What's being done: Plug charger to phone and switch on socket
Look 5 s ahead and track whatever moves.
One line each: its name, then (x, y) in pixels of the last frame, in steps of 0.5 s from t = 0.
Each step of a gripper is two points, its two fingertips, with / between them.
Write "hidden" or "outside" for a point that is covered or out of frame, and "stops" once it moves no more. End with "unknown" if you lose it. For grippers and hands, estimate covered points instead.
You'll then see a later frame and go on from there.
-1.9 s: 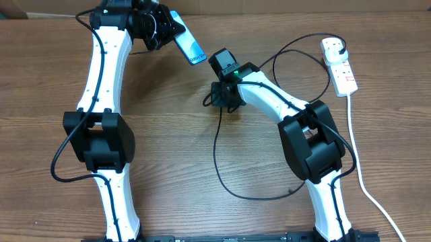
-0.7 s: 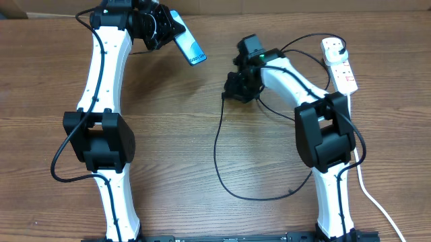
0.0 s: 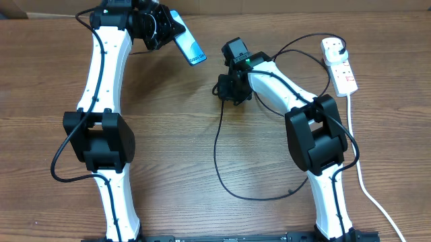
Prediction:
blue-screen Galaxy smartphone: (187, 38) (187, 38) (188, 36) (189, 35) (188, 33) (185, 32) (182, 30) (180, 32) (178, 38) (189, 44) (190, 48)
robot's left gripper: (182, 31)/(182, 31) (182, 31)/(182, 31) (182, 31)/(182, 31) (183, 30)/(184, 30) (191, 22)/(191, 22) (197, 16)/(197, 16) (196, 16)/(196, 16) (171, 15)/(171, 15) (180, 30)/(180, 30) (191, 36)/(191, 36) (194, 40)/(194, 40)
robot's right gripper: (222, 97)/(228, 98) (224, 99)/(224, 99) (224, 94)/(224, 94) (211, 94)/(211, 94) (217, 82)/(217, 82) (213, 79)/(213, 79) (212, 76)/(212, 76) (206, 80)/(206, 80) (198, 87)/(198, 87) stops

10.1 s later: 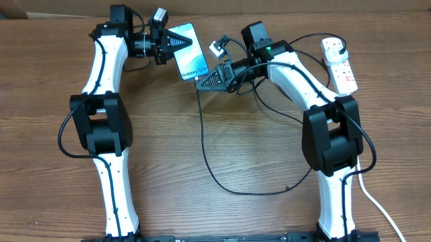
robot's right gripper: (198, 87)/(198, 87) (199, 87)/(199, 87) (199, 84)/(199, 84) (203, 81)/(203, 81) (204, 81)/(205, 82) (204, 85)/(207, 86) (204, 85)/(207, 86) (196, 92)/(198, 92) (195, 92)/(195, 92) stops

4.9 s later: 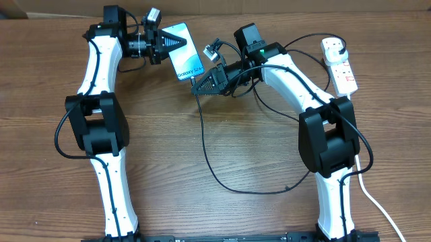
blue-screen Galaxy smartphone: (183, 52) (182, 52) (183, 53) (186, 56) (184, 81) (188, 92) (190, 96) (192, 98) (188, 98) (184, 98) (182, 98)
black charger cable: (273, 112) (273, 112) (273, 113) (273, 114) (271, 122) stops
robot's left gripper: (186, 43)/(186, 43) (186, 43)/(186, 43) (191, 44)/(191, 44) (189, 47)/(189, 47) (188, 75)/(188, 75) (194, 86)/(194, 86) (194, 91)/(194, 91) (193, 92)/(195, 91) (186, 95)/(190, 94) (179, 94)/(184, 92) (170, 95)/(180, 91)
robot's right gripper: (194, 91)/(194, 91) (194, 90)/(194, 90) (193, 88)/(195, 89) (211, 72)/(214, 74) (221, 74)/(229, 76) (223, 78)/(233, 79) stops

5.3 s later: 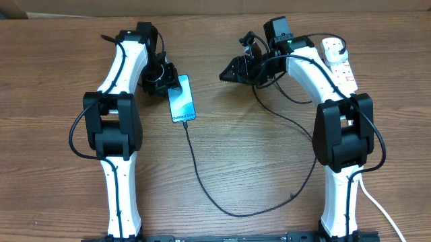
robot's left gripper: (166, 95)/(179, 91) (156, 95)/(165, 91) (112, 41)/(147, 28) stops
robot's right gripper: (223, 78)/(235, 80) (223, 79)/(235, 81) (275, 48)/(290, 51) (370, 42)/(387, 52) (369, 44)/(387, 55) (363, 49)/(380, 58) (356, 57)/(372, 66) (352, 59)/(368, 68) (348, 62)/(364, 71) stops

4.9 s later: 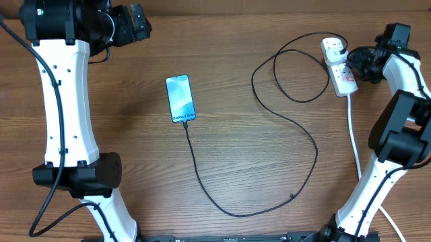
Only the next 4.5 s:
robot's right gripper: (349, 64)/(365, 73) (351, 67)/(366, 77) (346, 64)/(361, 73) (348, 62)/(363, 71) (347, 63)/(362, 72) (346, 63)/(362, 73) (346, 63)/(361, 73) (339, 67)/(353, 77) (341, 69)/(356, 79) (369, 48)/(380, 54)

